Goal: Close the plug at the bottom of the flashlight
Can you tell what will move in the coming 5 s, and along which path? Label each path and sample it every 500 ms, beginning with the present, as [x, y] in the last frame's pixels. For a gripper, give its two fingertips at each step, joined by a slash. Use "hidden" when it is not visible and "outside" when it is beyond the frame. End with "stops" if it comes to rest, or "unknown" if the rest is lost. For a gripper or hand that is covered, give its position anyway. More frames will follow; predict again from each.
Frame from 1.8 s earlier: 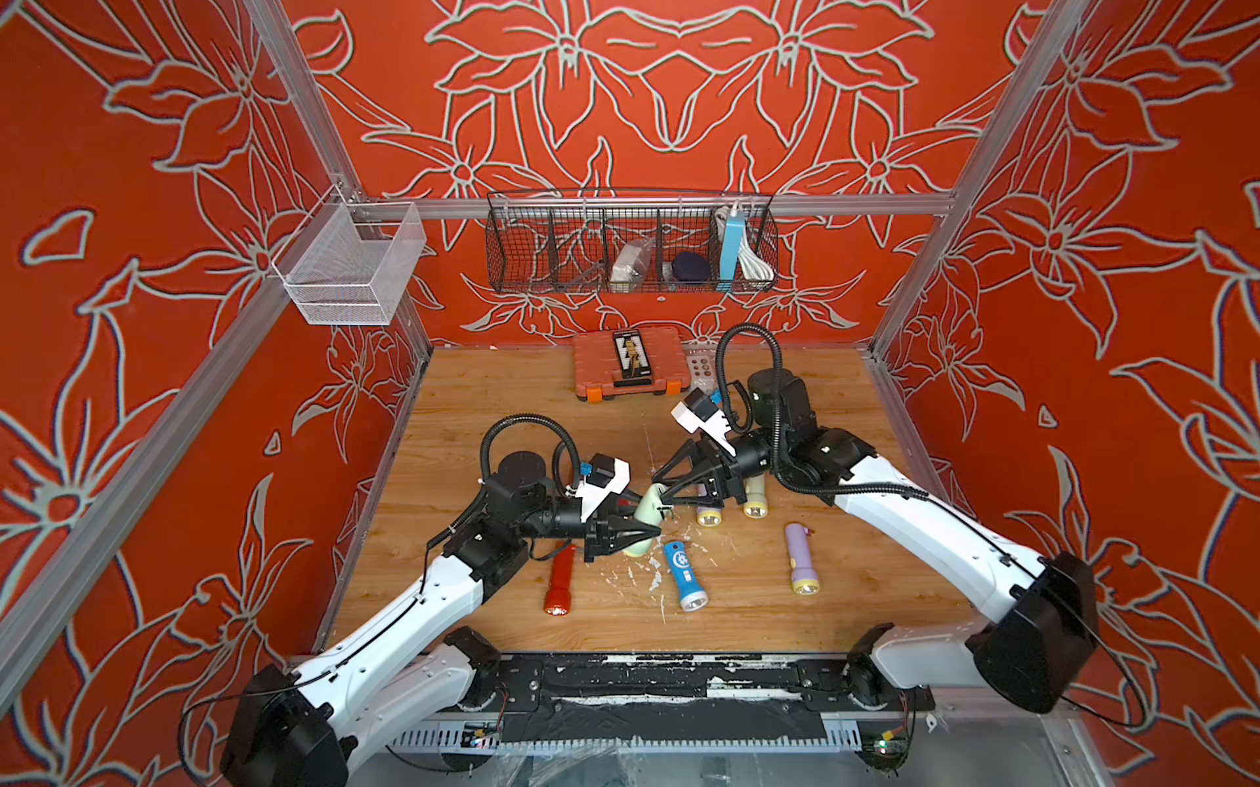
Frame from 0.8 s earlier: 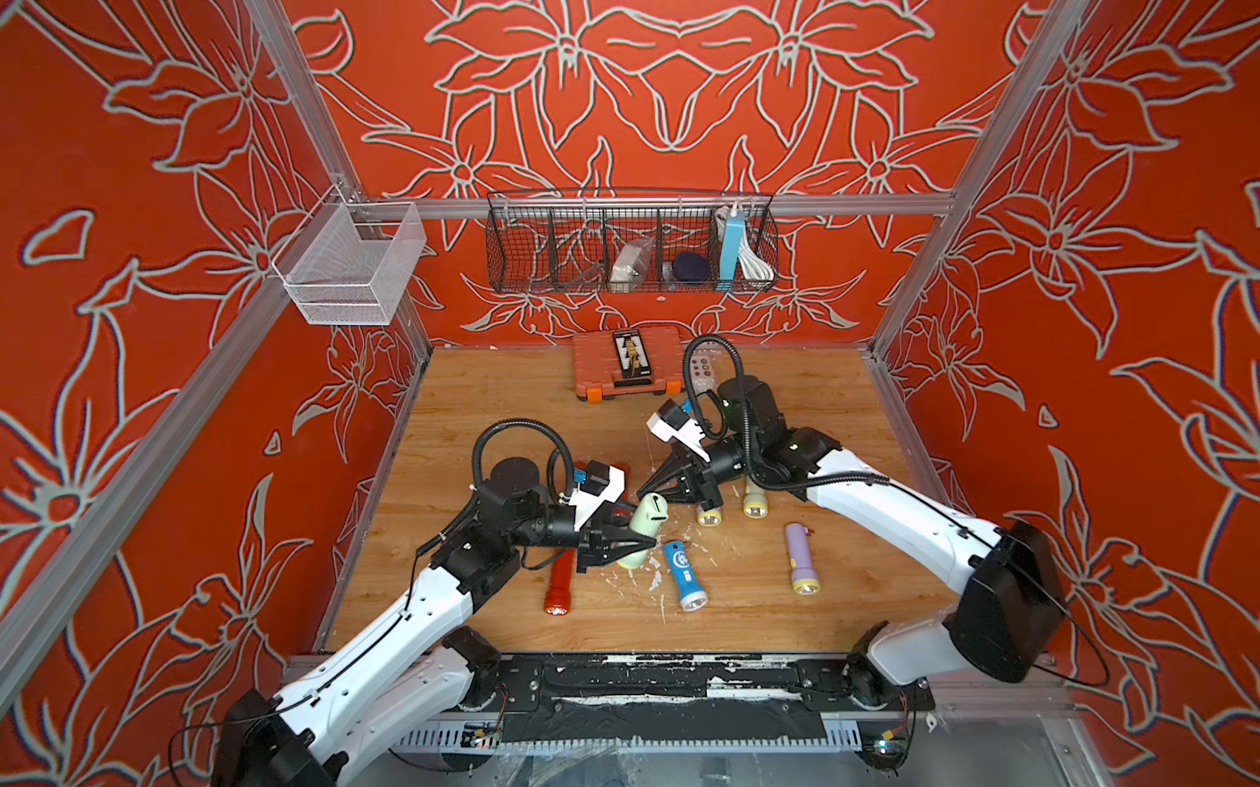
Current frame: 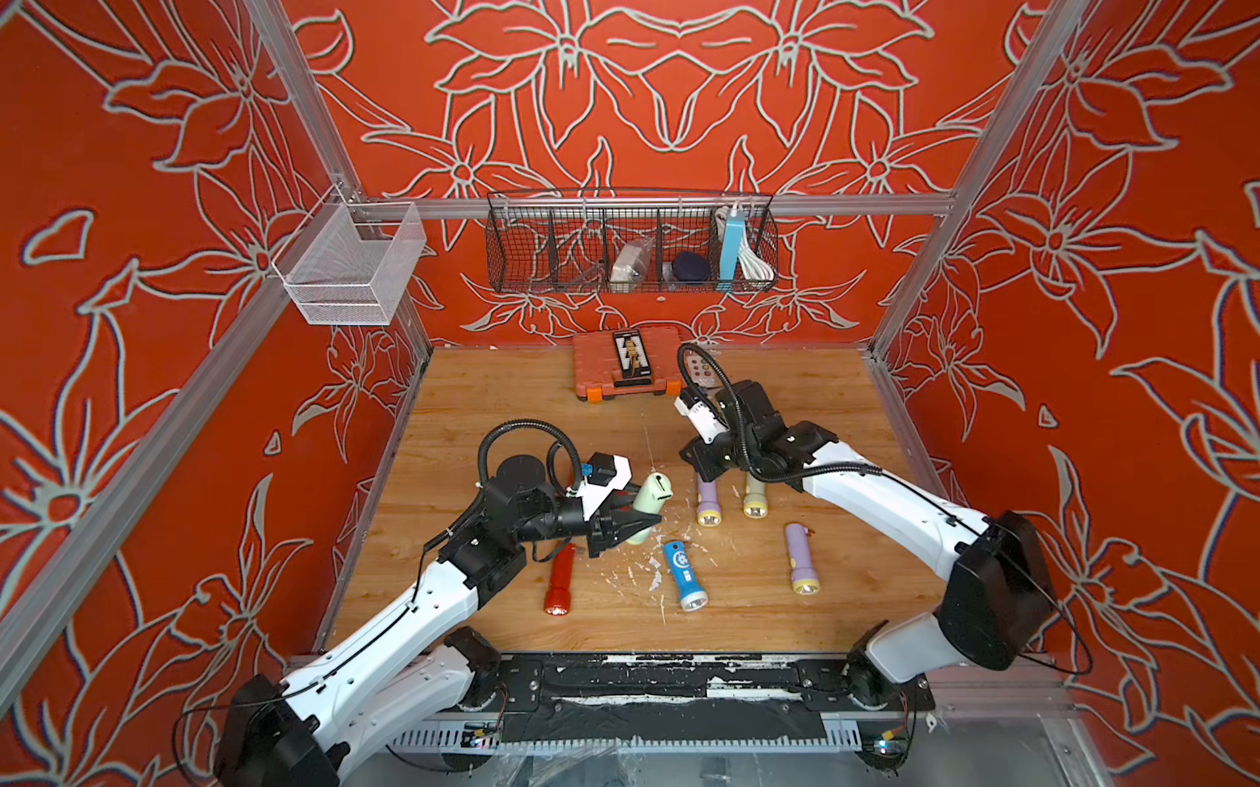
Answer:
pale green flashlight: [648, 508] [646, 475] [653, 464] [659, 479] [664, 491] stops
robot's left gripper: [654, 497]/[660, 518] [644, 468]/[658, 477] [647, 465]/[664, 466] [653, 483]/[670, 484] [655, 488]/[672, 489] [653, 490]/[675, 491] [651, 489]/[676, 491] [664, 478]/[700, 482] [691, 472]/[726, 478] [698, 485]/[727, 491] [700, 490]/[721, 496]
robot's right gripper: [680, 455]/[688, 449] [728, 460]/[774, 447] [756, 452]/[806, 447] [757, 450]/[807, 446] [758, 449]/[808, 446] [765, 450]/[816, 449] [782, 456]/[834, 459] [778, 473]/[830, 474] stops

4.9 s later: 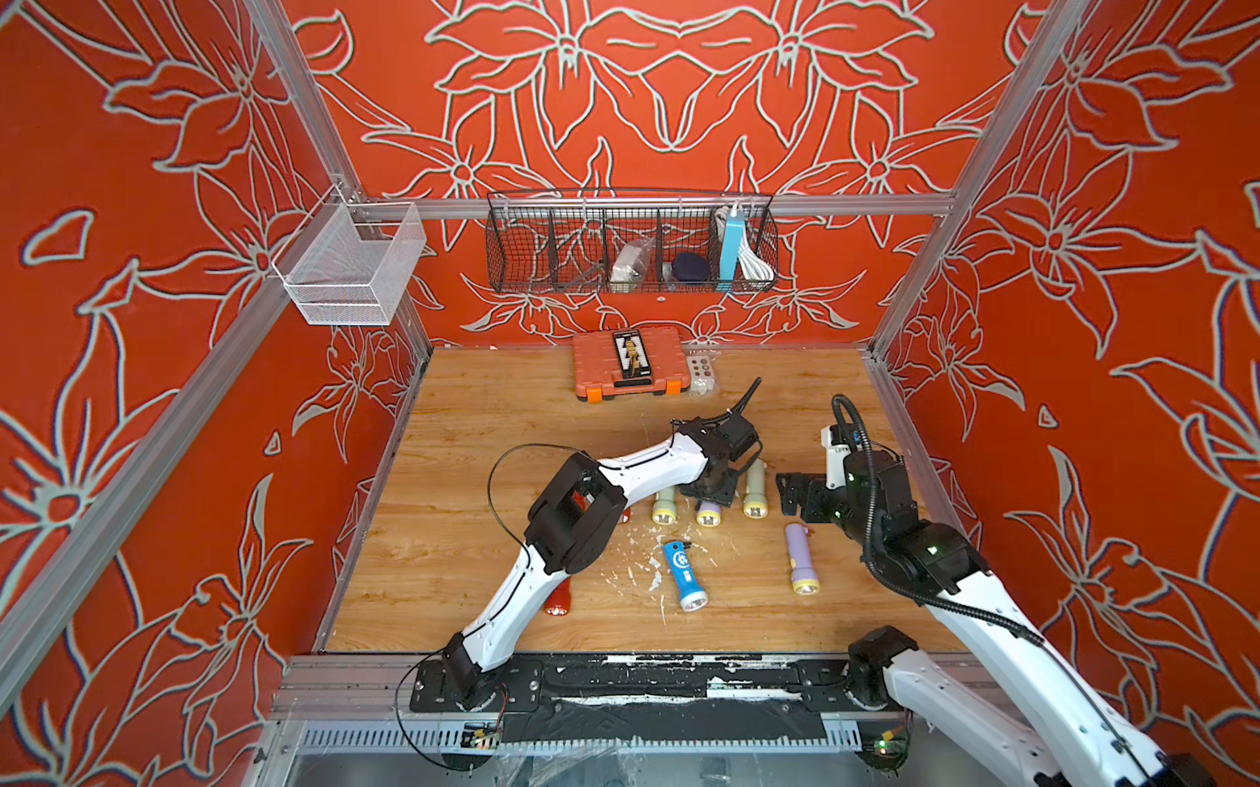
lavender flashlight: [709, 496] [710, 496] [704, 460] [671, 453] [644, 476] [637, 503] [641, 519] stops
robot's left gripper: [699, 490]/[724, 497] [704, 491]/[720, 496] [705, 455]/[722, 459] [667, 452]/[683, 457] [647, 466]/[659, 477] [646, 489]/[651, 508] [652, 509]/[652, 530] stops
robot's right gripper: [780, 476]/[831, 477] [779, 476]/[831, 477] [775, 467]/[826, 468] [759, 443]/[808, 440] [710, 447]/[738, 427] [681, 473]/[679, 439] [673, 498]/[657, 465] [666, 509]/[651, 480] stops

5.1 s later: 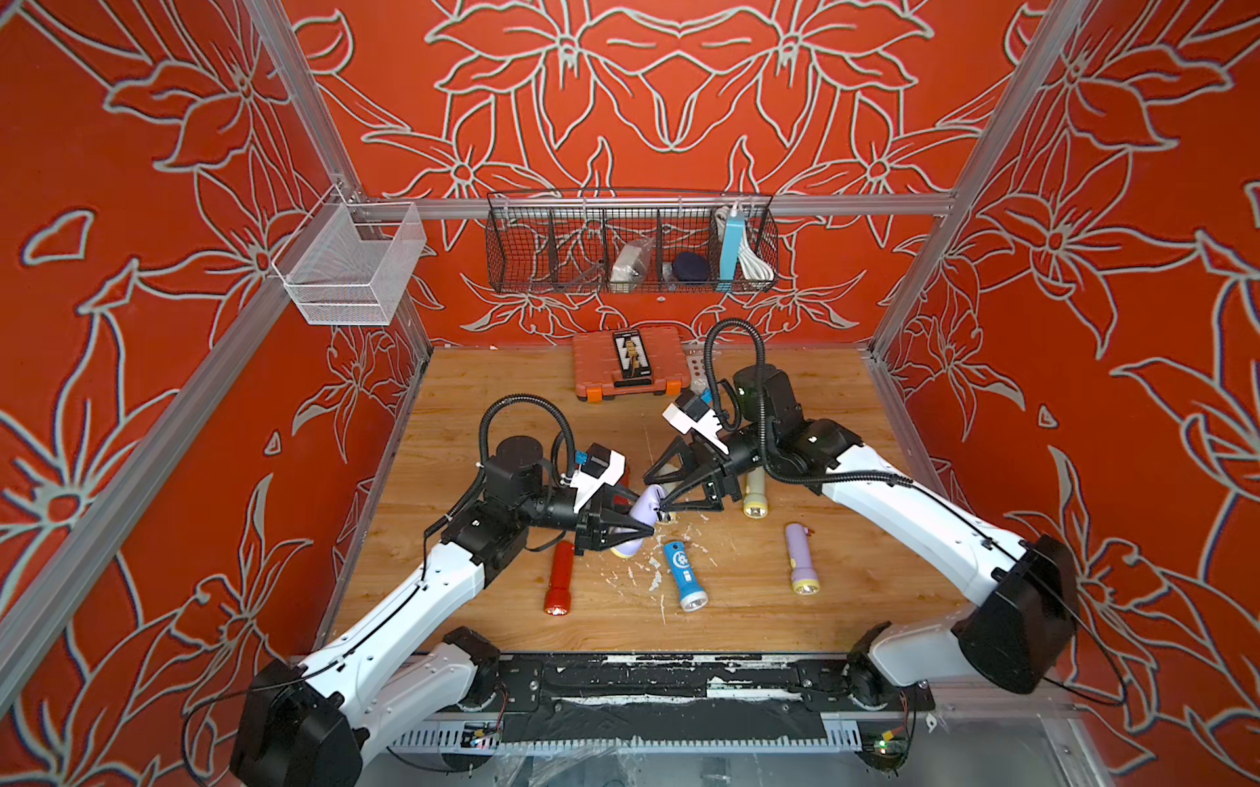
lavender flashlight: [640, 519] [640, 519] [639, 520] [636, 528] [633, 535] [632, 535] [631, 510] [614, 473] [564, 430] [537, 451] [537, 476]
robot's left gripper: [652, 511]/[652, 530] [652, 512]/[651, 531] [653, 511]/[652, 531] [651, 514]/[650, 534] [645, 525]/[644, 545] [643, 525]/[643, 544] [645, 504]/[645, 527] [626, 460]/[637, 476] [564, 423]/[581, 427] [531, 449]/[547, 448] [535, 471]/[551, 470]
robot's right gripper: [661, 507]/[645, 483] [662, 508]/[644, 482] [659, 503]/[645, 482] [654, 501]/[646, 489] [644, 503]/[639, 498] [635, 493]/[634, 491] [635, 473]/[635, 472] [695, 446]/[698, 445] [726, 447]/[773, 430] [731, 443]/[779, 428] [735, 441]/[785, 427]

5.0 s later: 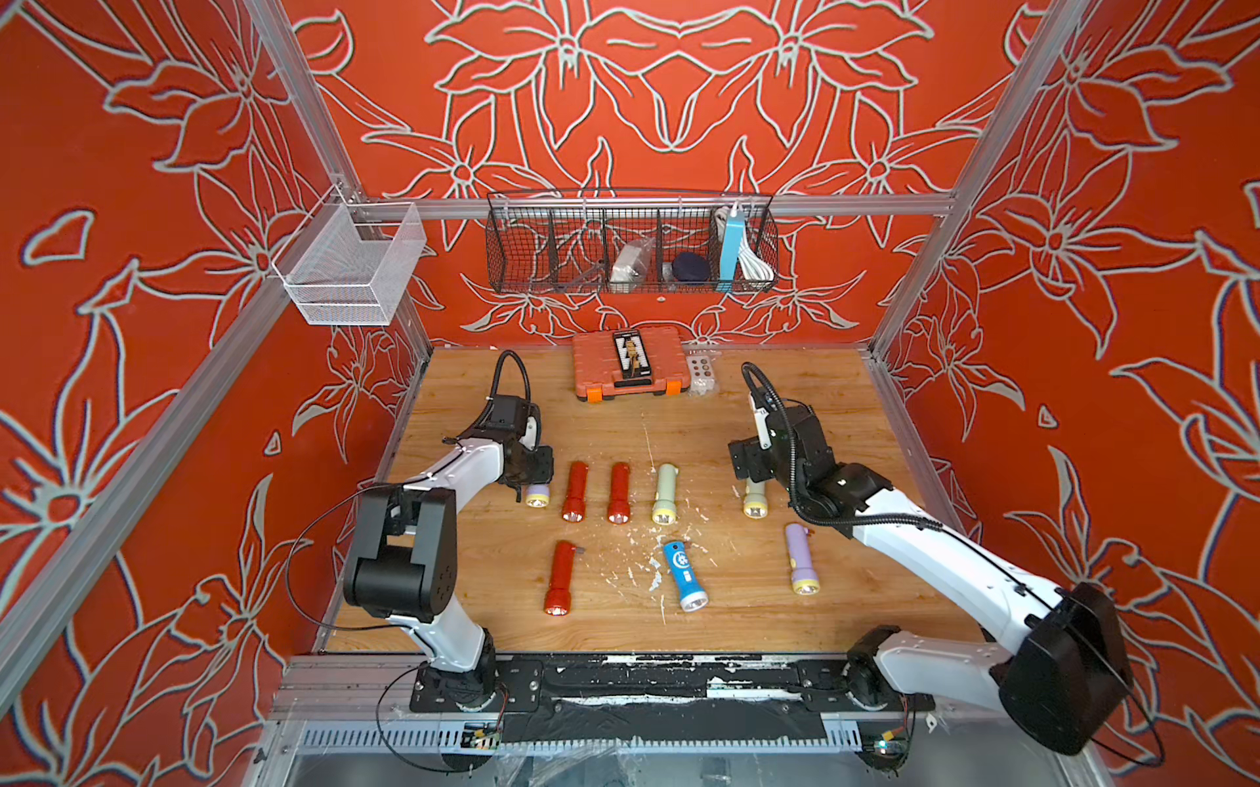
red flashlight: [561, 578] [561, 578] [561, 578] [561, 578] [561, 578] [561, 578] [561, 578] [561, 578] [560, 579] [559, 580] [585, 535]
robot's left gripper: [535, 473]/[551, 472] [535, 490]/[551, 489] [530, 489]/[553, 487] [522, 472]/[551, 469] [553, 448]/[582, 443] [540, 518]/[576, 512] [540, 565]/[577, 560] [545, 570]/[575, 569] [551, 575]/[570, 575] [551, 576]/[569, 577] [579, 532]/[597, 532]

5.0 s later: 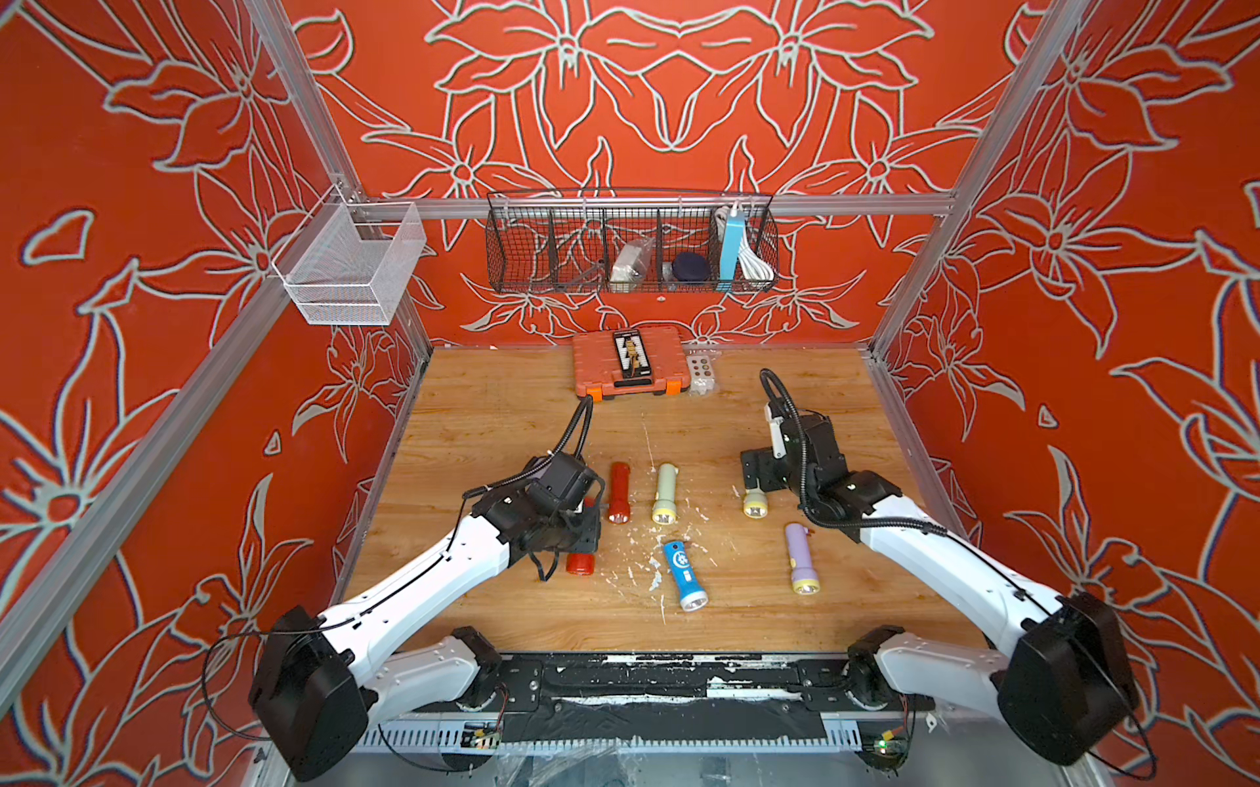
red flashlight: [585, 535] [624, 454] [637, 466] [644, 483] [648, 494] [646, 500] [646, 500] [646, 500] [644, 505] [640, 513] [636, 512]
robot's left gripper: [579, 532]/[597, 532] [625, 448]/[641, 454] [644, 449]/[655, 462] [654, 468]/[661, 485] [657, 481]/[661, 500] [659, 487]/[662, 506] [658, 489]/[662, 508] [657, 487]/[661, 506] [656, 492]/[660, 511] [649, 498]/[654, 517] [646, 499]/[650, 519]
robot's right gripper: [743, 455]/[792, 447] [735, 434]/[784, 425] [707, 433]/[743, 415] [691, 449]/[691, 414] [677, 458]/[666, 435] [664, 474]/[651, 453] [661, 479]/[652, 464] [661, 481]/[652, 467] [657, 481]/[652, 472] [648, 478]/[647, 476] [644, 471]/[643, 470]

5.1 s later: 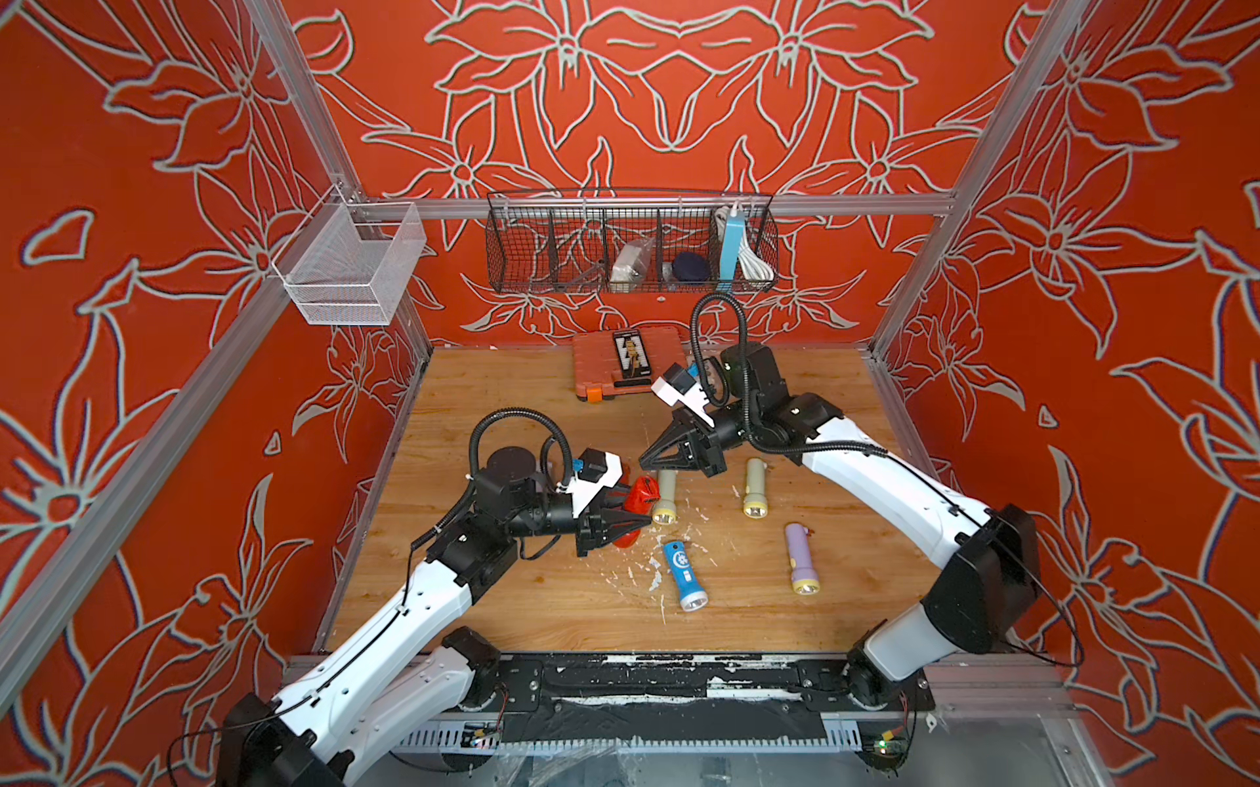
red flashlight: [636, 512] [629, 501] [597, 510] [569, 546] [560, 575] [565, 581] stops
robot's left gripper: [646, 499]/[650, 519] [640, 486]/[646, 507] [599, 495]/[613, 506] [560, 547]/[577, 546] [551, 577]/[568, 574] [557, 577]/[576, 576] [553, 579]/[578, 578] [558, 560]/[586, 558] [600, 550]/[628, 548] [659, 563]/[690, 565] [667, 575]/[699, 580]
robot's right gripper: [643, 464]/[642, 463] [651, 439]/[651, 439] [724, 451]/[730, 449] [729, 468]/[775, 454] [730, 466]/[777, 453] [731, 465]/[778, 453] [732, 465]/[778, 453] [730, 465]/[776, 454] [735, 461]/[782, 451] [745, 459]/[794, 451] [747, 457]/[797, 449]

